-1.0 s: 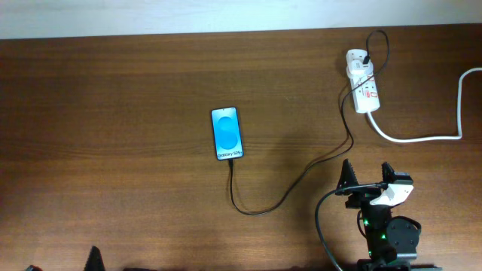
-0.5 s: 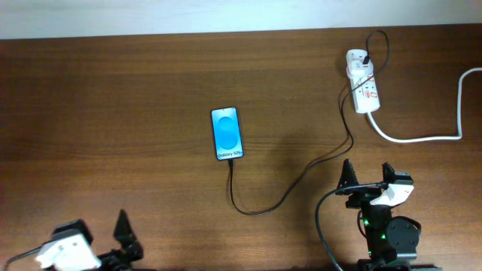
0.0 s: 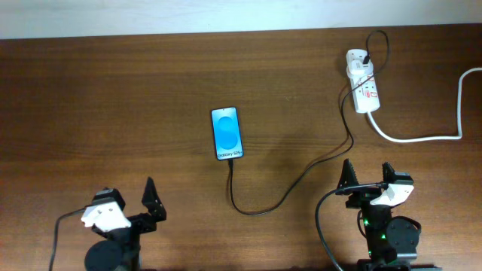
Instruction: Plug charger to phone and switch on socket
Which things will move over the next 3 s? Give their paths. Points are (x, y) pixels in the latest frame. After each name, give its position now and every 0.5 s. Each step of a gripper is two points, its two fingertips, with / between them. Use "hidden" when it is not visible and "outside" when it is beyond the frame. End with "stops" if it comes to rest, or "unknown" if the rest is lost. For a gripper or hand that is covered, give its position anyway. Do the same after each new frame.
robot's left gripper: (109, 189)/(150, 179) (121, 180)/(158, 171) (120, 175)/(158, 167) (125, 173)/(164, 169) stops

